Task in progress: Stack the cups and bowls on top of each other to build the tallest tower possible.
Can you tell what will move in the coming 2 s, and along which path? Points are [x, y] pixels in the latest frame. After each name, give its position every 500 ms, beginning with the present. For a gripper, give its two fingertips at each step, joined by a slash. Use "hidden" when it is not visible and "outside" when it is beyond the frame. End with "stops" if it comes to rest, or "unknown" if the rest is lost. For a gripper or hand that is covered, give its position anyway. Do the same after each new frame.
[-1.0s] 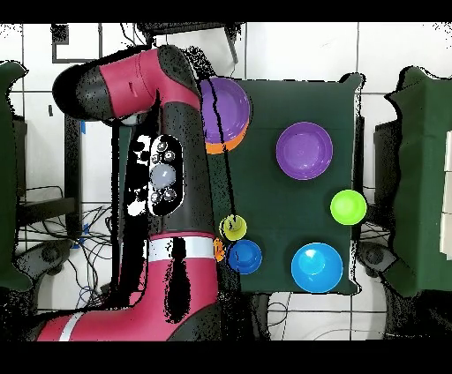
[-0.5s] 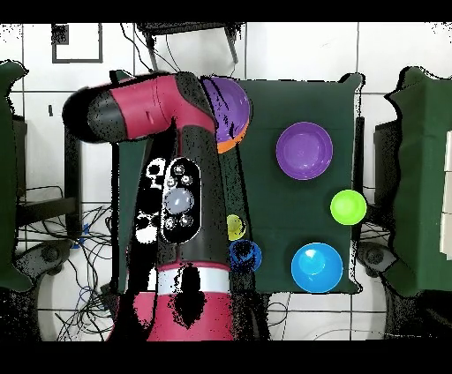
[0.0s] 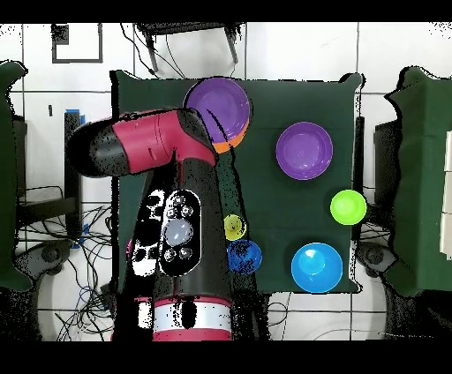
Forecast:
gripper: [155, 117]/[171, 120] [159, 137]/[175, 140] [166, 153]/[181, 157] [176, 169]/[190, 173] [180, 171]/[194, 176]

